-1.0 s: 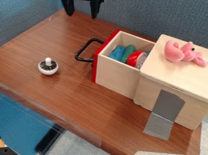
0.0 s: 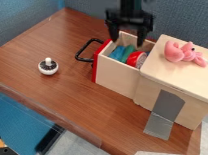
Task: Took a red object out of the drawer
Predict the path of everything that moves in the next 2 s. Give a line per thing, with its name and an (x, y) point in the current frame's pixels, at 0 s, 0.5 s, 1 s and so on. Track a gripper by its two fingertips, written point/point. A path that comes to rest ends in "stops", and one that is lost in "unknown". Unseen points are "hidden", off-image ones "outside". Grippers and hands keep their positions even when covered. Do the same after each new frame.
red and white toy sushi: (137, 61) (137, 61) (136, 62) (119, 44) (94, 47)
black robot gripper: (114, 41)/(139, 46) (119, 54)/(143, 59) (126, 59)/(142, 63) (109, 43)/(126, 46) (83, 44)/(99, 50)

